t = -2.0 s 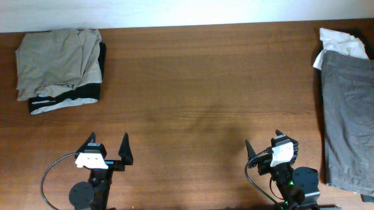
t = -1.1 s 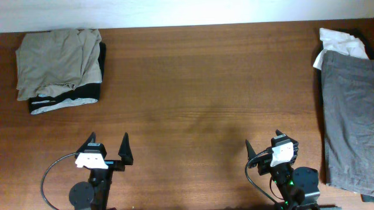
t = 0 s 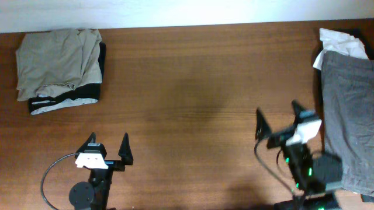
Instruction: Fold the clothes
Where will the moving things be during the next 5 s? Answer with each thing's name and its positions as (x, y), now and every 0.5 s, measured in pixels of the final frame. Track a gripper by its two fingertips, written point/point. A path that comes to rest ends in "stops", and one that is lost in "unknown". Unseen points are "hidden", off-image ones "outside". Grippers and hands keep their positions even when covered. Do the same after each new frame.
robot's right gripper: (260, 107)/(294, 100) (278, 70)/(311, 65) (316, 77)/(346, 79) (318, 68)/(346, 69) (317, 70)/(339, 71) (318, 72)/(338, 73) (325, 73)/(336, 74) (327, 74)/(334, 74) (324, 75)/(336, 75) (329, 74)/(335, 74) (332, 72)/(332, 72)

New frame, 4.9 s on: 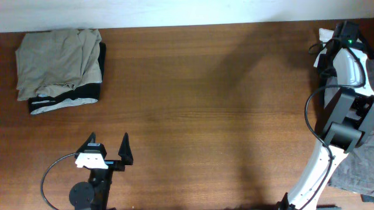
grey shorts: (353, 121) (335, 110) (322, 105) (297, 103) (224, 111) (209, 112) stops
white garment: (357, 108) (341, 103) (330, 100) (320, 98) (317, 96) (316, 95) (316, 95) (316, 95) (332, 101) (345, 105) (348, 104)
dark garment: (356, 116) (342, 110) (331, 106) (322, 103) (320, 102) (319, 101) (319, 101) (319, 101) (335, 105) (347, 108) (349, 109)
robot's right gripper: (333, 72)/(334, 72) (294, 54)/(295, 54) (276, 48)/(276, 48) (249, 31)/(249, 31) (148, 99)/(151, 98) (211, 73)/(238, 72) (263, 57)/(267, 58) (260, 63)/(264, 63) (291, 66)/(295, 67) (314, 69)/(334, 75) (265, 34)/(287, 40)

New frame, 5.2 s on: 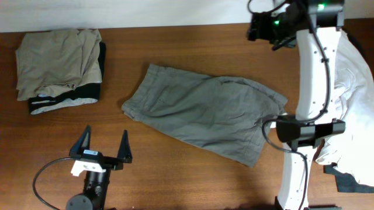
grey shorts: (209, 112) (209, 112) (209, 112) (209, 112) (209, 113) (203, 111) (196, 109) (196, 109) (197, 109) (205, 111) (205, 111)
robot's left gripper: (91, 126)/(124, 131) (106, 70)/(132, 83) (139, 82)/(162, 86) (152, 90)/(152, 90) (150, 104)/(150, 104) (138, 114)/(138, 114) (131, 130)/(131, 130) (139, 87)/(139, 87) (142, 96)/(142, 96) (123, 95)/(123, 95) (144, 115)/(144, 115)
robot's right gripper: (244, 34)/(270, 39) (233, 76)/(265, 79) (252, 92)/(280, 97) (248, 127)/(248, 127) (246, 141)/(246, 141) (247, 123)/(247, 124) (258, 109)/(259, 109) (243, 119)/(243, 119) (244, 126)/(244, 126) (255, 130)/(259, 131) (251, 74)/(254, 74)

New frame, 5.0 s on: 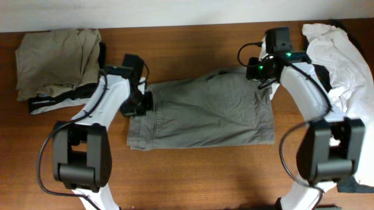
grey shorts: (205, 111) (204, 111) (200, 111) (200, 111) (200, 111) (204, 111) (201, 112) (180, 111) (163, 105) (167, 103) (176, 101)
robot's left gripper: (144, 115)/(144, 115) (143, 124)/(143, 124) (135, 124)/(135, 124) (104, 103)/(130, 96) (116, 114)/(136, 107) (130, 119)/(142, 114) (146, 118)/(146, 118) (112, 101)/(112, 101) (106, 93)/(106, 93) (106, 83)/(107, 83) (151, 81)/(151, 81)
robot's right gripper: (251, 74)/(254, 74) (260, 89)/(261, 89) (266, 85)/(266, 85) (271, 52)/(300, 58) (288, 48)/(323, 56) (287, 50)/(323, 58) (284, 58)/(319, 65) (242, 102)/(249, 102) (221, 114)/(223, 115) (221, 123)/(223, 123) (230, 116)/(232, 116)

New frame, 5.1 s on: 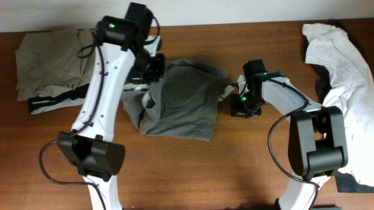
grey shorts: (178, 100) (198, 99) (205, 100) stops
robot's left gripper: (158, 81)/(159, 81) (188, 85)/(188, 85) (209, 86)/(210, 86) (220, 94)/(222, 94) (205, 91)/(229, 97) (179, 104)/(197, 107) (200, 119)/(217, 125) (198, 132)/(214, 138) (204, 127)/(218, 133) (181, 90)/(186, 91) (188, 100)/(191, 101)
robot's right gripper: (232, 115)/(234, 116) (238, 113)/(241, 113) (239, 113)/(242, 113) (248, 114)/(251, 115) (256, 88)/(268, 90) (241, 86)/(256, 90) (240, 85)/(248, 87) (246, 79)/(249, 80) (256, 71)/(266, 74) (226, 104)/(226, 104) (225, 130)/(225, 130)

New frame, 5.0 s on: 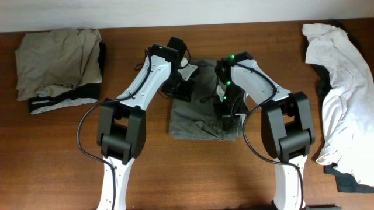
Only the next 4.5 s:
grey shorts: (207, 100) (212, 104) (216, 103) (221, 102) (228, 104) (218, 95) (179, 70) (139, 60) (105, 49) (90, 44)
robot's left gripper: (188, 100)/(191, 101) (186, 105)/(186, 105) (162, 89)/(184, 91) (175, 101)/(195, 101) (192, 98)/(209, 96) (197, 98)/(197, 98) (155, 62)/(155, 62) (109, 54)/(109, 54) (85, 36)/(85, 36) (67, 38)/(67, 38)
robot's right gripper: (225, 130)/(225, 130) (233, 138)/(233, 138) (234, 106)/(260, 107) (238, 61)/(270, 63) (239, 58)/(271, 60) stops

